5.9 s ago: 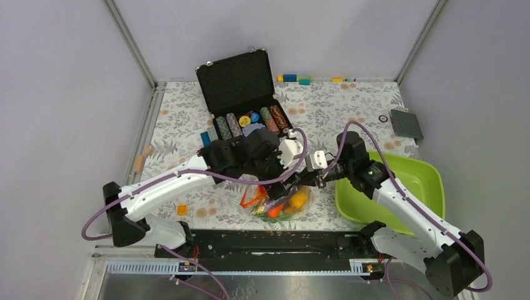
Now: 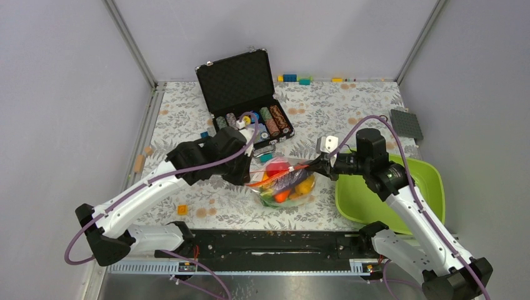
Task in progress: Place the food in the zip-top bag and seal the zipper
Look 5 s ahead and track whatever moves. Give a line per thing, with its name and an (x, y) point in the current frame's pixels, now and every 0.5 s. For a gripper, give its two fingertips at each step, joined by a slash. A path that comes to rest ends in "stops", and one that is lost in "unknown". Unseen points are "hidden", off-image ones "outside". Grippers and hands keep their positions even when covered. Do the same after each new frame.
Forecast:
clear zip-top bag with toy food: (282, 182) (282, 184) (282, 186) (281, 188) (281, 190) (280, 191) (280, 193) (279, 195) (280, 196) (282, 197) (285, 197)
left gripper: (250, 182)/(248, 185) (254, 182)/(252, 184) (259, 181)/(256, 184) (264, 181)/(261, 184) (269, 180)/(265, 183) (273, 180)/(270, 183) (278, 179)/(274, 182) (283, 179)/(279, 182) (286, 178)/(281, 182) (285, 178)/(279, 185) (284, 177)/(278, 187)
right gripper: (307, 165)/(308, 168) (306, 166)/(307, 169) (305, 167)/(306, 170) (303, 168)/(305, 171) (302, 169)/(303, 172) (300, 170)/(302, 173) (299, 171)/(301, 174) (297, 172)/(300, 175) (296, 173)/(299, 176) (296, 176)/(299, 179) (296, 178)/(298, 182)

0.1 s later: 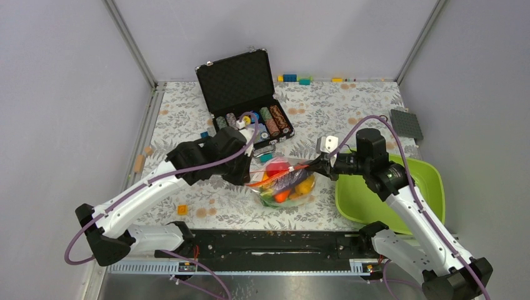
clear zip-top bag with toy food: (282, 182) (282, 184) (282, 186) (281, 188) (281, 190) (280, 192) (280, 194) (279, 196) (280, 196) (283, 197) (285, 197)
left gripper: (250, 182)/(248, 185) (255, 182)/(252, 184) (260, 181)/(257, 184) (264, 181)/(261, 183) (269, 180)/(266, 183) (274, 180)/(270, 183) (279, 179)/(275, 182) (284, 178)/(279, 182) (285, 178)/(281, 182) (285, 178)/(279, 185) (284, 177)/(277, 187)
right gripper: (307, 165)/(308, 168) (306, 166)/(307, 169) (304, 167)/(306, 170) (303, 168)/(304, 171) (301, 169)/(303, 172) (300, 170)/(302, 173) (299, 171)/(301, 174) (297, 172)/(300, 175) (296, 173)/(299, 177) (296, 176)/(299, 179) (296, 179)/(298, 182)

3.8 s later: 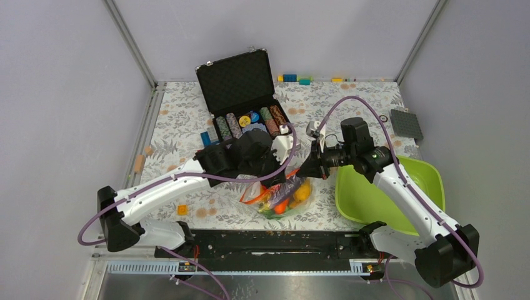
clear zip-top bag with toy food: (279, 196) (282, 197) (284, 197) (287, 197) (289, 197) (292, 197) (294, 197) (297, 198) (299, 198) (302, 198) (305, 198)
left gripper: (286, 178)/(282, 181) (285, 178)/(280, 184) (284, 177)/(278, 186) (283, 177)/(276, 189) (282, 177)/(275, 191) (282, 176)/(273, 194) (281, 176)/(271, 196) (280, 175)/(269, 199) (279, 175)/(268, 201) (278, 174)/(266, 204) (277, 174)/(264, 206)
right gripper: (296, 172)/(299, 176) (296, 175)/(299, 178) (296, 178)/(298, 181) (296, 180)/(298, 184) (296, 183)/(298, 186) (296, 186)/(298, 189) (296, 188)/(297, 191) (295, 191)/(297, 194) (295, 193)/(297, 197) (295, 196)/(297, 199) (295, 199)/(297, 202)

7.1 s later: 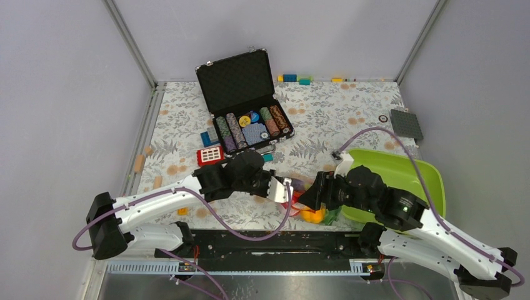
clear zip-top bag with toy food: (304, 199) (271, 205) (280, 206) (278, 204) (279, 198) (281, 193) (280, 190) (276, 192) (275, 194) stops
left gripper: (287, 189)/(285, 196) (270, 177)/(267, 180) (276, 177)/(272, 181) (274, 178)/(271, 181) (270, 176)/(266, 179) (265, 173)/(261, 177) (271, 170)/(267, 175) (268, 176)/(264, 180) stops
right gripper: (297, 200)/(312, 210) (301, 177)/(314, 194) (287, 186)/(297, 202) (287, 188)/(295, 199) (296, 181)/(296, 196) (307, 172)/(296, 193) (294, 174)/(285, 196) (288, 178)/(285, 190) (286, 181)/(285, 188) (286, 182)/(284, 188) (286, 184)/(283, 196)

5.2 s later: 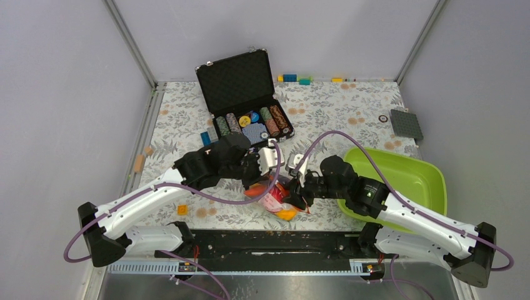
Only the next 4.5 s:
clear zip-top bag with toy food: (277, 197) (278, 196) (278, 195) (279, 193) (280, 192) (280, 191) (281, 189) stops
left gripper: (267, 178)/(263, 182) (267, 177)/(263, 181) (268, 176)/(264, 180) (268, 175)/(265, 179) (269, 174)/(266, 177) (269, 173)/(266, 176) (270, 172)/(267, 175) (271, 170)/(268, 174) (270, 169)/(262, 178) (266, 168)/(263, 172)
right gripper: (286, 185)/(282, 200) (288, 184)/(285, 197) (290, 183)/(287, 195) (293, 182)/(290, 192) (295, 180)/(292, 190) (297, 179)/(295, 187) (300, 178)/(298, 184) stops

